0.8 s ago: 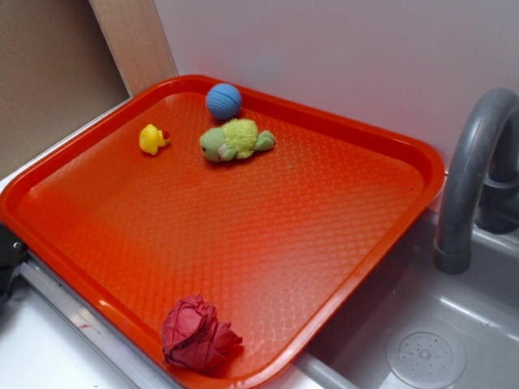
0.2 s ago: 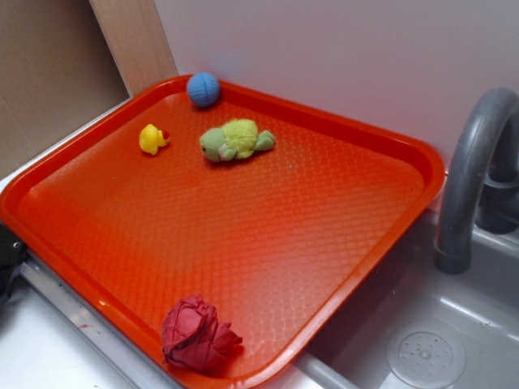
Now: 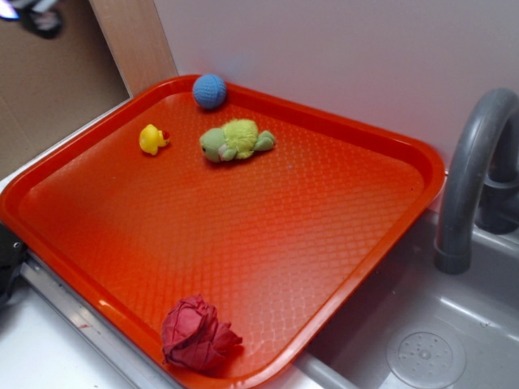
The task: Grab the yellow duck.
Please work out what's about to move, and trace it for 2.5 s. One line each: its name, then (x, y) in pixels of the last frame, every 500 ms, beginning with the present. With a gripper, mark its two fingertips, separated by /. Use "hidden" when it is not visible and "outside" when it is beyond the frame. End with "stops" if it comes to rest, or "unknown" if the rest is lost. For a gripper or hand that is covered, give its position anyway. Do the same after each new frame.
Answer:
yellow rubber duck: (153, 139) (153, 139) (153, 139) hidden (124, 118) (100, 51)
robot's right gripper: outside/(27, 30) (133, 94)/(149, 117) (88, 82)/(99, 104) (124, 121)/(135, 144) (110, 123)/(118, 140) (66, 54)/(76, 67)

